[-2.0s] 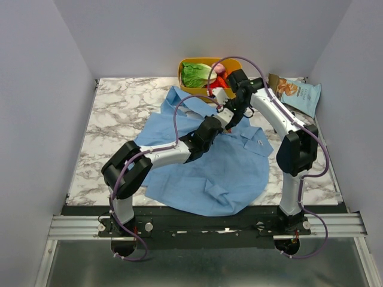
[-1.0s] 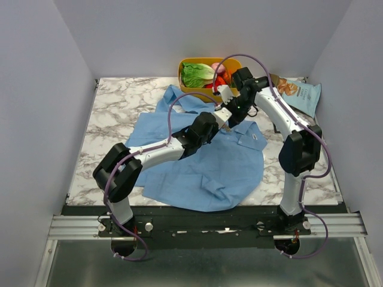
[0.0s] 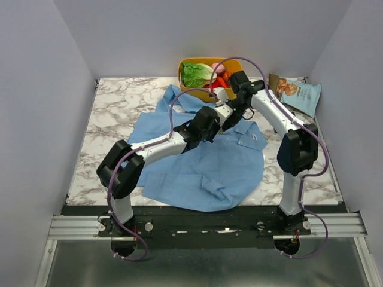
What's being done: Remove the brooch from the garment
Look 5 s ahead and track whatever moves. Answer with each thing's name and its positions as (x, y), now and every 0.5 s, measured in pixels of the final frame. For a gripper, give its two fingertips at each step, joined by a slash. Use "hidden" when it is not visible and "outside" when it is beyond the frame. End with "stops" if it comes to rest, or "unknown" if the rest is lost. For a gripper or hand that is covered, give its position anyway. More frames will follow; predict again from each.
gold leaf brooch: (222, 132) (224, 140) (220, 139) (219, 142) (221, 148) (221, 149) stops
robot's left gripper: (214, 129)/(216, 131) (213, 123)/(218, 132) (208, 133)/(211, 141) (212, 135)/(214, 144) (215, 136)/(217, 145) (215, 140)/(217, 148) (217, 142)/(218, 149) (218, 146)/(219, 152) (219, 148)/(219, 152) stops
robot's right gripper: (224, 130)/(224, 130) (228, 138)/(228, 138) (224, 137)/(224, 137) (223, 139)/(223, 139) (224, 146)/(224, 146) (225, 147)/(225, 147) stops

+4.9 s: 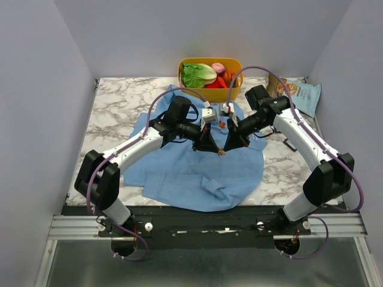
robot's right gripper: (224, 149)/(224, 149) (224, 150)/(223, 144) (227, 150)/(227, 140) (224, 149)/(225, 138) (224, 149)/(224, 137) (222, 149)/(223, 141) (222, 150)/(222, 144) (222, 150)/(222, 147) (223, 153)/(222, 148) (223, 152)/(222, 148) (223, 148)/(223, 145)

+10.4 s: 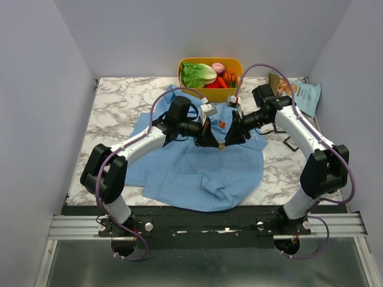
gold leaf brooch: (221, 146) (221, 146) (221, 146) (221, 146) (221, 146) (221, 147) (221, 148) (224, 143) (229, 135) (240, 118) (252, 105)
robot's left gripper: (219, 145)/(219, 145) (219, 146)/(219, 146) (219, 146)/(219, 146) (220, 146)/(220, 146) (219, 146)/(219, 146) (219, 146)/(219, 146) (219, 147)/(219, 147) (218, 144)/(219, 147) (215, 141)/(218, 148) stops
robot's right gripper: (225, 144)/(225, 140) (225, 143)/(225, 139) (225, 143)/(225, 141) (224, 144)/(224, 142) (223, 143)/(223, 143) (222, 145)/(222, 144) (222, 145)/(222, 145) (223, 142)/(223, 142) (231, 133)/(231, 133) (249, 120)/(249, 120) (272, 114)/(272, 114)

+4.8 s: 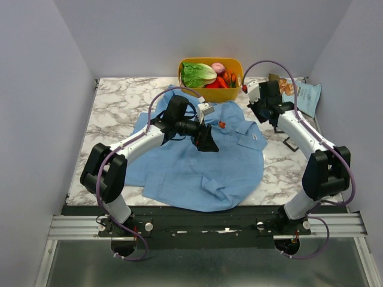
gold leaf brooch: (249, 105) (258, 103) hidden hidden hidden hidden hidden hidden hidden hidden hidden
robot's right gripper: (262, 115)/(262, 115) (276, 113)/(276, 113) (288, 114)/(288, 114) (287, 117)/(287, 117) (286, 121)/(286, 121) (287, 123)/(287, 123) (287, 125)/(287, 125) (287, 125)/(287, 125) (286, 125)/(286, 125) (284, 127)/(285, 126) (281, 127)/(283, 126)

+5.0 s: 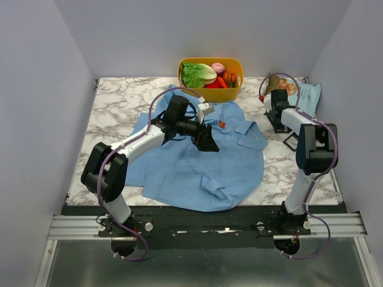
robot's left gripper: (214, 140)/(219, 150) (214, 140)/(219, 150) (214, 140)/(219, 149) (214, 140)/(219, 149) (214, 139)/(220, 149) (205, 122)/(216, 133) (203, 124)/(214, 134) (201, 123)/(213, 133) (200, 122)/(212, 132) (200, 123)/(209, 130) (199, 123)/(208, 130)
robot's right gripper: (281, 127)/(283, 126) (281, 126)/(283, 125) (279, 126)/(282, 124) (275, 128)/(282, 125) (257, 116)/(265, 112) (242, 113)/(249, 110) (232, 120)/(240, 117) (236, 118)/(241, 116) (235, 120)/(240, 118) (238, 120)/(238, 120) (238, 120)/(245, 117)

